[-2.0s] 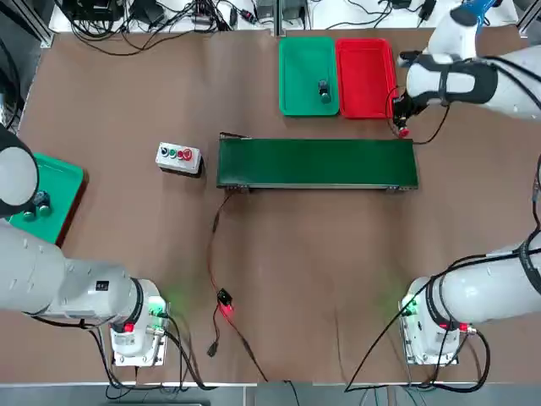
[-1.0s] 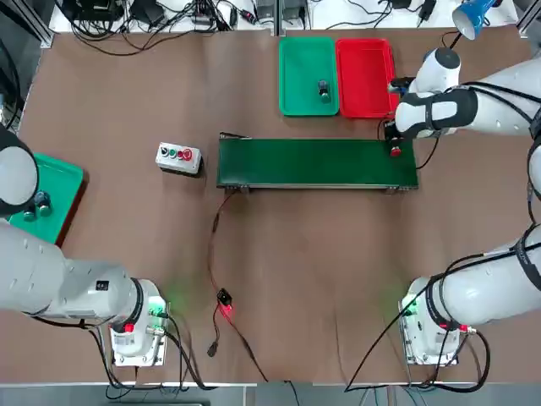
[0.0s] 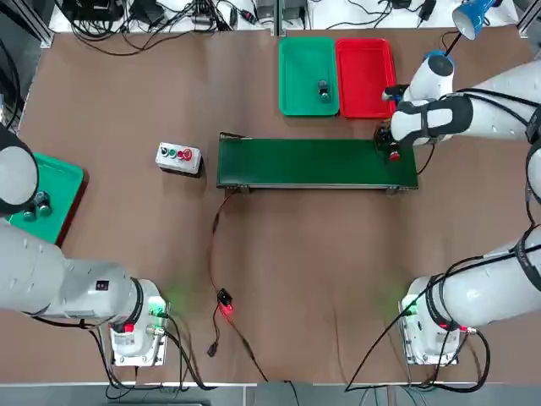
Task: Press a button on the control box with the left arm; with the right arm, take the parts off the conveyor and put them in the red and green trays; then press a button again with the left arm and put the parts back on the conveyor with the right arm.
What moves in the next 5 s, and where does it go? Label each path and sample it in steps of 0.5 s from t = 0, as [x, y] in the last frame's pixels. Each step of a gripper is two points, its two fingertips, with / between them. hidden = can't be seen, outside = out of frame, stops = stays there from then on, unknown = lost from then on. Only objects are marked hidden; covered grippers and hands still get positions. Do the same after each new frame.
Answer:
right gripper: [384, 148]/[402, 147] [350, 101]/[366, 100] [320, 90]/[336, 90] [319, 90]/[334, 89] [317, 89]/[333, 88] [316, 89]/[332, 88] stops

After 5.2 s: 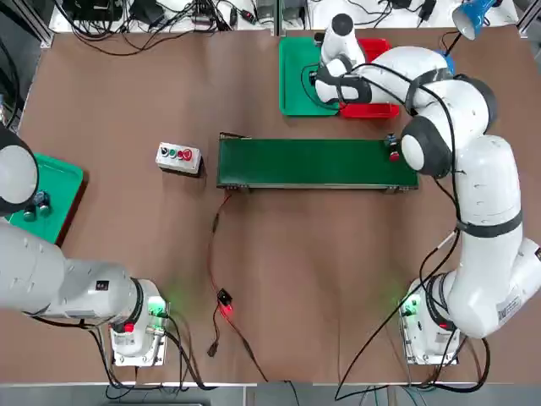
green push-button part: hidden hidden [311, 99] [299, 123] [288, 148] [283, 157] stops
right gripper: [318, 90]/[328, 90] [313, 91]/[324, 90] [306, 100]/[317, 99] [294, 123]/[306, 122] [283, 145]/[294, 145] [280, 141]/[293, 141] [283, 120]/[297, 120] [287, 98]/[302, 98] [351, 44]/[365, 43] [396, 13]/[407, 11] outside

